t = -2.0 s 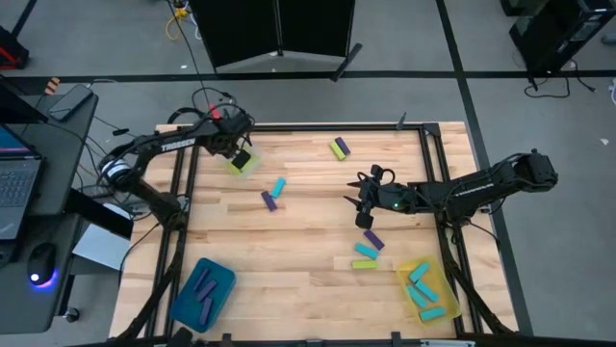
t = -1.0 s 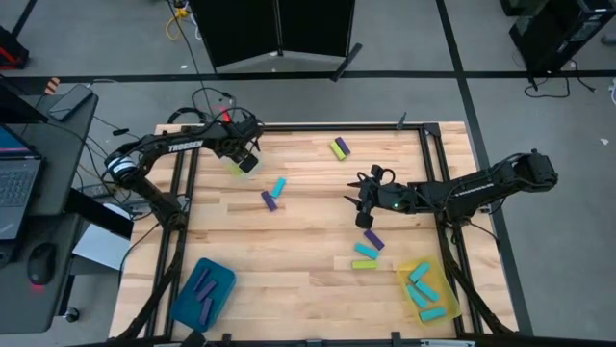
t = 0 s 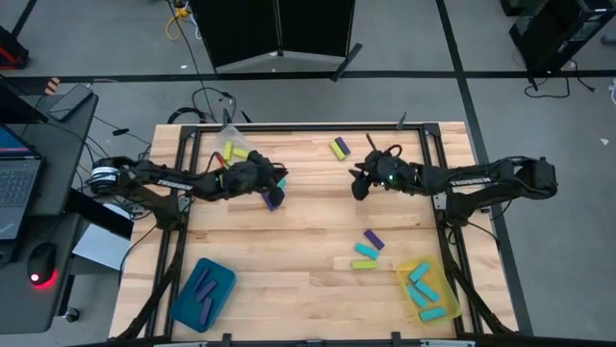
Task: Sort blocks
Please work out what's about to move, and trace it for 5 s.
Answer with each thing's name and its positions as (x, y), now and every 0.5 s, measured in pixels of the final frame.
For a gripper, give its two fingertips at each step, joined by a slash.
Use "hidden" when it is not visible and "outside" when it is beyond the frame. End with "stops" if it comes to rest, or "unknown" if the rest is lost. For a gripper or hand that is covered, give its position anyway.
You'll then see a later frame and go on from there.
purple block: (374, 239) (374, 239) (374, 239) (374, 239) (374, 239) hidden (376, 239) hidden hidden (320, 191) (313, 197)
robot's left gripper: (287, 170)/(288, 172) (289, 171)/(290, 173) (289, 169)/(291, 171) (289, 169)/(291, 171) (289, 168)/(291, 171) (289, 168)/(290, 171) (289, 169)/(290, 172) (292, 180)/(293, 183) (292, 180)/(293, 183) (294, 187)/(294, 189) (300, 195)/(299, 201)
robot's right gripper: (349, 171)/(355, 166) (345, 155)/(351, 150) (339, 165)/(345, 158) (352, 214)/(357, 205) (371, 234)/(376, 225) (367, 240)/(373, 230) (365, 240)/(370, 231) (365, 236)/(367, 230) (337, 209)/(339, 203) (315, 194)/(316, 187) (309, 198)/(308, 191)

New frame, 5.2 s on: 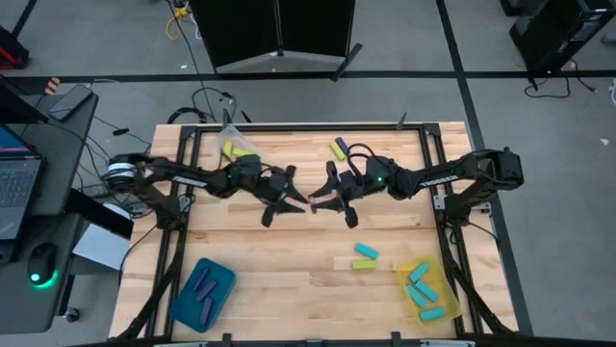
purple block: (313, 204) (314, 208) (315, 211) (320, 203) (326, 197) (331, 197) hidden hidden hidden (316, 207) hidden
robot's left gripper: (308, 202)/(305, 210) (322, 212)/(314, 219) (318, 212)/(314, 216) (323, 206)/(320, 209) (329, 201)/(327, 204) (331, 197)/(330, 200) (326, 179)/(327, 182) (320, 184)/(320, 187) (319, 200)/(318, 203) (320, 208)/(319, 211) (291, 205)/(290, 208)
robot's right gripper: (312, 206)/(309, 199) (315, 212)/(311, 205) (315, 212)/(312, 205) (316, 201)/(311, 189) (320, 170)/(320, 169) (320, 180)/(320, 179) (316, 190)/(316, 189) (314, 177)/(314, 177) (315, 164)/(315, 164) (320, 157)/(320, 157) (327, 165)/(327, 164)

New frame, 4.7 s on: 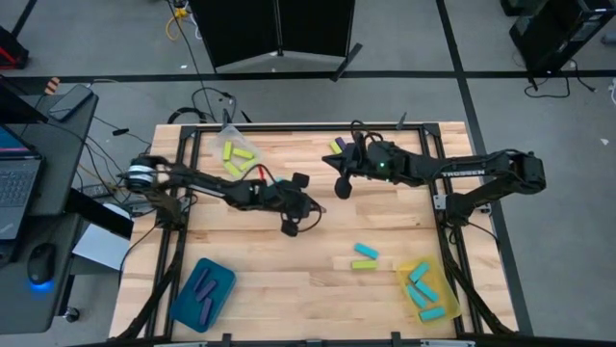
purple block: (316, 207) hidden (224, 273) (218, 287) stops
robot's left gripper: (317, 204)/(316, 207) (269, 215)/(269, 218) (222, 265)/(222, 268) (208, 293)/(209, 296) (202, 292)/(204, 298) (205, 287)/(206, 291) (222, 269)/(222, 270) (244, 236)/(244, 236) (268, 210)/(268, 210) (283, 198)/(283, 198) (292, 193)/(293, 193)
robot's right gripper: (323, 159)/(323, 159) (327, 165)/(327, 165) (329, 168)/(329, 168) (329, 169)/(329, 169) (328, 169)/(328, 169) (328, 170)/(328, 169) (329, 170)/(329, 170) (330, 171)/(330, 171) (330, 175)/(330, 175) (335, 183)/(336, 181) (342, 166)/(346, 162)

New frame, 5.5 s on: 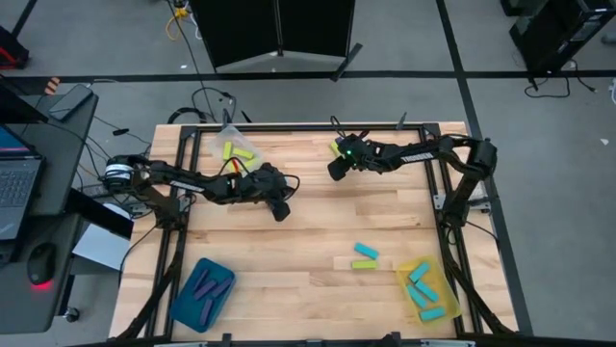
lime green block: (337, 150) (336, 150) (336, 150) (330, 164) (325, 177) (320, 190) (316, 193) (314, 195) (314, 195) (314, 194) (306, 188)
robot's left gripper: (294, 189)/(294, 190) (295, 189)/(296, 189) (296, 189)/(296, 189) (297, 188)/(297, 189) (297, 188)/(297, 189) (301, 192)/(302, 192) (302, 188)/(304, 193) (305, 186)/(306, 192) (304, 190)/(305, 195) (305, 191)/(307, 195) (305, 184)/(306, 187)
robot's right gripper: (337, 161)/(344, 156) (337, 162)/(345, 157) (336, 160)/(343, 157) (337, 160)/(342, 157) (327, 172)/(331, 166) (325, 195)/(328, 188) (325, 198)/(327, 191) (321, 202)/(323, 195) (320, 202)/(322, 194) (319, 202)/(321, 194) (321, 198)/(324, 189)

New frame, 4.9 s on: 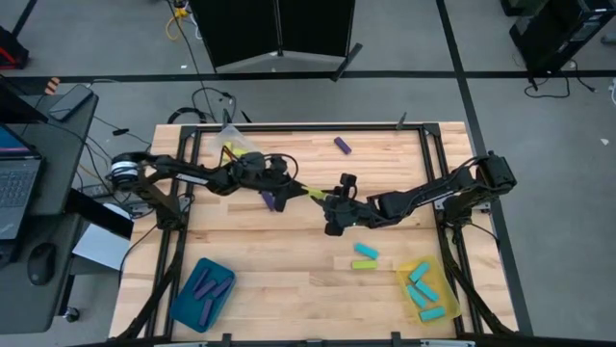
lime green block: (314, 193) (275, 169) (250, 155) (246, 155) hidden hidden (241, 147) stops
turquoise block: hidden hidden (278, 187) (278, 187) (278, 187) (278, 187) (278, 187) (278, 187) (278, 187) (282, 194) (296, 207)
robot's left gripper: (307, 188)/(308, 191) (281, 162)/(283, 165) (242, 151)/(245, 153) (236, 150)/(240, 152) (236, 143)/(243, 148) (255, 147)/(260, 153) (271, 187)/(275, 194) (274, 182)/(281, 190) (274, 183)/(283, 192) (276, 188)/(281, 195) (293, 206)/(294, 211)
robot's right gripper: (320, 200)/(323, 192) (325, 194)/(329, 184) (327, 194)/(332, 184) (328, 193)/(332, 183) (325, 195)/(329, 185) (319, 185)/(325, 176) (320, 189)/(326, 180) (322, 189)/(327, 180) (322, 189)/(327, 180) (321, 189)/(326, 180) (319, 205)/(322, 195)

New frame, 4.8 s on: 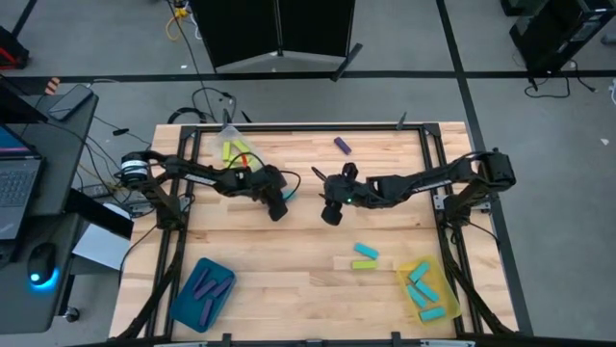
turquoise block: (285, 198) (304, 213) (308, 217) (309, 217) (310, 218) (311, 219) hidden hidden hidden hidden (423, 300)
robot's left gripper: (284, 198)/(286, 202) (304, 216)/(303, 219) (306, 216)/(305, 219) (308, 214)/(306, 218) (308, 216)/(306, 219) (308, 217)/(306, 220) (311, 213)/(309, 217) (314, 196)/(312, 201) (314, 197)/(312, 201) (316, 189)/(315, 194) (316, 186)/(315, 191)
robot's right gripper: (320, 195)/(324, 185) (316, 225)/(316, 213) (311, 224)/(311, 215) (311, 218)/(311, 218) (319, 224)/(318, 214) (313, 226)/(312, 214) (321, 225)/(321, 220) (383, 257)/(383, 253) (427, 286)/(429, 283) (430, 289)/(431, 286) (428, 287)/(432, 278)

